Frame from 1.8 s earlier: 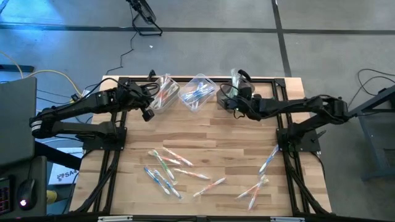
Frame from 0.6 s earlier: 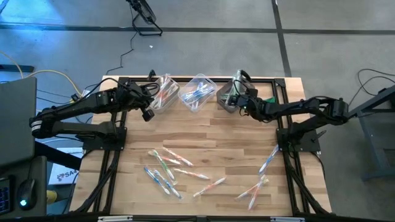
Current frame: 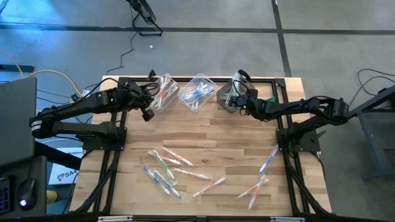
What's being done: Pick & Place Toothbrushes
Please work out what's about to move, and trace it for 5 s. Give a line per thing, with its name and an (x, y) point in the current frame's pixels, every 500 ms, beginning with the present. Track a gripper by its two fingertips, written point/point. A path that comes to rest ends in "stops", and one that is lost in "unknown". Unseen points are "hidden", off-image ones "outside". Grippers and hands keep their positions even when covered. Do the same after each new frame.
robot's left gripper: (154, 99)/(154, 99) (154, 99)/(154, 99) (153, 99)/(153, 99) (155, 99)/(155, 99) (167, 115)/(167, 115) (166, 117)/(166, 117) (166, 117)/(166, 117) (166, 117)/(166, 117) (166, 117)/(166, 117) (166, 114)/(166, 114) (168, 111)/(168, 111)
robot's right gripper: (235, 97)/(239, 97) (231, 92)/(237, 92) (222, 98)/(226, 97) (215, 122)/(215, 120) (217, 138)/(217, 137) (236, 148)/(236, 148) (257, 154)/(257, 154) (272, 158)/(273, 158) (265, 163)/(265, 162) (251, 153)/(251, 153) (231, 148)/(231, 148)

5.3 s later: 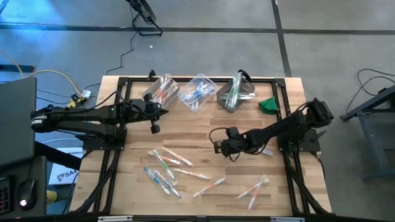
robot's right gripper: (222, 146)/(222, 146) (220, 129)/(220, 129) (235, 132)/(235, 132) (234, 132)/(234, 132) (235, 137)/(235, 137) (244, 140)/(244, 140) (243, 141)/(246, 137) (245, 142)/(248, 135) (251, 142)/(253, 135) (251, 149)/(252, 142) (252, 149)/(254, 142)

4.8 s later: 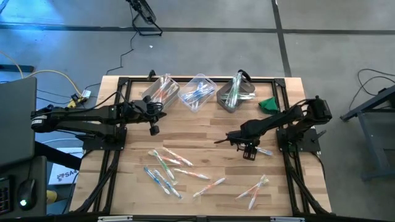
blue wrapped toothbrush: (255, 148) (254, 148) (250, 147) (240, 144) (227, 126) (211, 99) (198, 79) (198, 83) (199, 88) (200, 92) (200, 93)
robot's right gripper: (253, 149)/(254, 142) (251, 148)/(252, 144) (246, 147)/(246, 146) (238, 144)/(238, 144) (228, 134)/(228, 134) (206, 103)/(206, 103) (193, 80)/(193, 80) (191, 85)/(192, 85) (195, 90)/(195, 90) (198, 90)/(202, 88) (199, 85)/(202, 82)

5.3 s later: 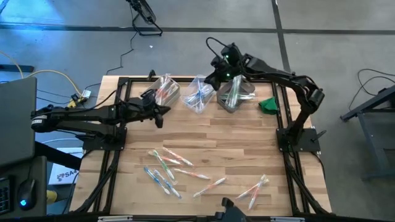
orange wrapped toothbrush: (178, 157) (178, 157) (178, 157) (178, 157) (178, 157) (178, 157) (177, 156) (177, 152) (174, 138) (175, 105) (168, 95)
robot's left gripper: (171, 108)/(171, 108) (172, 113)/(172, 113) (172, 132)/(172, 132) (170, 137)/(170, 139) (168, 141)/(166, 147) (166, 143)/(164, 149) (168, 149)/(165, 155) (168, 151)/(168, 152) (167, 145)/(167, 145) (170, 119)/(170, 119) (161, 93)/(161, 93)
robot's right gripper: (204, 82)/(206, 79) (215, 83)/(215, 83) (226, 72)/(226, 72) (235, 72)/(235, 72) (237, 72)/(237, 72) (237, 72)/(237, 72) (237, 71)/(237, 71) (237, 70)/(237, 70) (238, 72)/(238, 72) stops

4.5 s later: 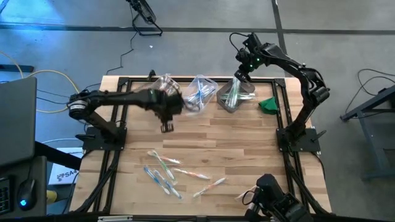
orange wrapped toothbrush: (175, 105) (168, 95) (163, 89) stops
robot's left gripper: (170, 119)/(170, 119) (161, 93)/(161, 93) (159, 93)/(159, 93) (155, 94)/(157, 96) (153, 95)/(158, 98) (160, 93)/(160, 94) (167, 95)/(167, 96) (166, 97)/(166, 97) (166, 96)/(167, 97) (167, 97)/(167, 97) (169, 102)/(169, 102)
robot's right gripper: (238, 72)/(238, 72) (238, 74)/(238, 74) (238, 74)/(238, 74) (238, 74)/(238, 74) (238, 74)/(238, 74) (237, 75)/(237, 75) (232, 77)/(232, 77) (228, 79)/(228, 79) (226, 112)/(226, 112) (226, 133)/(226, 133) (228, 140)/(228, 140)

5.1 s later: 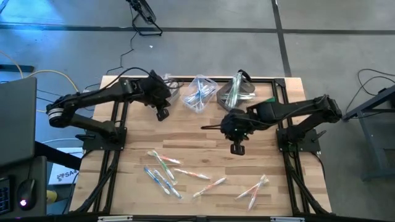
robot's left gripper: (170, 105)/(170, 105) (166, 115)/(166, 116) (160, 118)/(160, 119) (160, 118)/(160, 118) (165, 118)/(165, 118) (168, 133)/(168, 133) (166, 146)/(166, 146) (168, 157)/(168, 157) (169, 158)/(166, 162) (167, 162)/(164, 166) (167, 164)/(164, 168)
robot's right gripper: (227, 138)/(227, 138) (226, 137)/(226, 137) (217, 123)/(217, 123) (214, 109)/(214, 109) (229, 97)/(229, 96) (237, 102)/(237, 102) (237, 105)/(237, 104) stops

